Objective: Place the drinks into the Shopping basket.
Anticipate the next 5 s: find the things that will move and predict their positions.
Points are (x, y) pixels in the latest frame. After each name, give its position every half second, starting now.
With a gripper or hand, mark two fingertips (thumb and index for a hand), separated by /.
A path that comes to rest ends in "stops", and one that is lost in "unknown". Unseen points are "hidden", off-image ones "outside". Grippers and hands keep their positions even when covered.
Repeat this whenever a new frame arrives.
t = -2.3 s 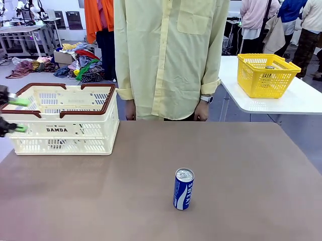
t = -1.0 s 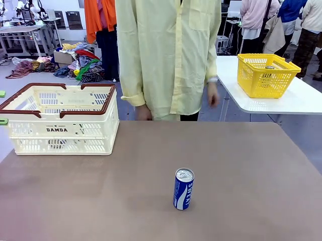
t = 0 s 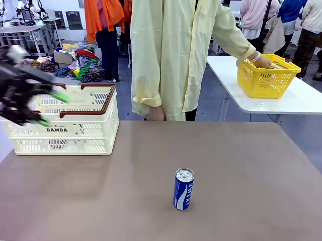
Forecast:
green drink can: (268, 77) (238, 71) (159, 114) (101, 153) (71, 180) stops
human hand on the left: (165, 125)/(161, 131) (156, 122)/(152, 128) outside outside outside (142, 123)/(140, 127) (143, 120)/(140, 124) (140, 122)/(138, 126) (139, 122)/(137, 126) outside outside
human hand on the right: (267, 67)/(272, 69) (237, 65)/(242, 66) (160, 95)/(164, 111) (101, 143)/(99, 152) (66, 172)/(63, 183) (149, 118)/(150, 129) (207, 111)/(209, 114) (200, 120)/(203, 123) (201, 121)/(204, 123) (202, 118)/(206, 121) (196, 116)/(200, 120)
robot's left gripper: (70, 104)/(53, 124) (146, 135)/(118, 149) (149, 149)/(119, 158) (90, 113)/(64, 122) outside outside (48, 75)/(25, 101) (163, 117)/(134, 132) (198, 154)/(170, 161) (207, 175)/(176, 179) (196, 176)/(167, 179)

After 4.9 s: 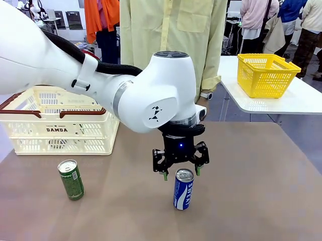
blue Pocari Sweat can: (183, 189) (183, 189) (183, 190) (177, 182) (141, 136) (74, 60) (73, 85) (80, 102) (85, 112) (85, 112) (88, 117)
human hand on the right: (197, 116)/(201, 120) (193, 114)/(197, 118) (195, 116)/(198, 119) (196, 118)/(199, 120) (193, 120)/(197, 122) (194, 120)/(197, 123) (193, 120)/(196, 123) (191, 120)/(195, 123) stops
robot's left gripper: (197, 175)/(167, 178) (197, 183)/(168, 185) (193, 186)/(172, 187) (191, 186)/(174, 187) (147, 128)/(128, 127) (84, 56)/(66, 59) (81, 83)/(66, 87) (87, 96)/(73, 99) (91, 110)/(77, 112) (92, 109)/(78, 111) (94, 110)/(79, 112)

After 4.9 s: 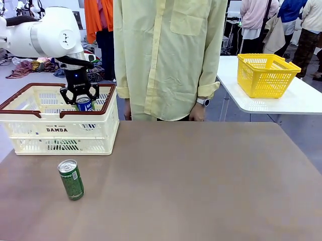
blue Pocari Sweat can: (86, 114) (95, 131) (94, 135) stops
robot's left gripper: (93, 110)/(79, 112) (97, 107)/(75, 111) (94, 92)/(71, 97) (95, 75)/(68, 88) (64, 138)/(54, 151) outside (3, 112)/(8, 136) (1, 112)/(7, 136) (1, 112)/(7, 136) (49, 131)/(31, 147) (77, 156)/(48, 156)

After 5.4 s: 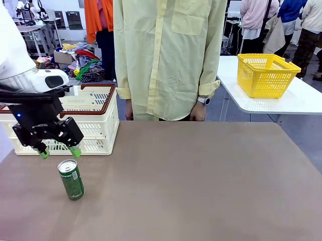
green drink can: (71, 180) (71, 180) (71, 180) (71, 180) (71, 180) (71, 180) (71, 180) (71, 180) (70, 173) (51, 128) (60, 93)
robot's left gripper: (77, 156)/(49, 156) (72, 155)/(42, 155) (86, 154)/(58, 155) (82, 160)/(53, 162) (85, 169)/(57, 171) (89, 179)/(61, 181) (87, 178)/(58, 179) (80, 181)/(62, 181) (79, 177)/(62, 177) (55, 133)/(37, 134) (68, 80)/(54, 81)

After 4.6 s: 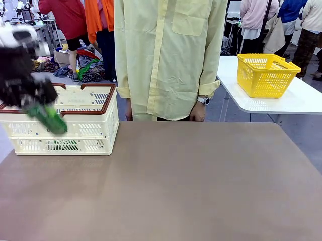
green drink can: (46, 117) (63, 87) (67, 92) (71, 97) (74, 101) (82, 114) (86, 121) (90, 129) stops
human hand on the left: (132, 119)/(131, 124) (132, 119)/(131, 124) (132, 117)/(131, 122) (132, 115)/(131, 120) (132, 113)/(132, 118) (132, 112)/(132, 117) (132, 112)/(131, 117) (130, 113)/(130, 117) (131, 115)/(130, 120) (131, 117)/(129, 122) (131, 119)/(129, 123)
robot's left gripper: (54, 113)/(37, 115) (70, 86)/(56, 87) (70, 85)/(56, 86) (69, 89)/(56, 89) (79, 101)/(67, 101) (90, 116)/(78, 115) (91, 118)/(80, 117) (93, 117)/(79, 116) (94, 104)/(75, 103) (79, 68)/(61, 72) (26, 60)/(22, 78)

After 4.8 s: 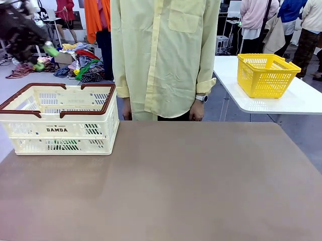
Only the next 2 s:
robot's left gripper: (52, 56)/(41, 69) outside outside stops

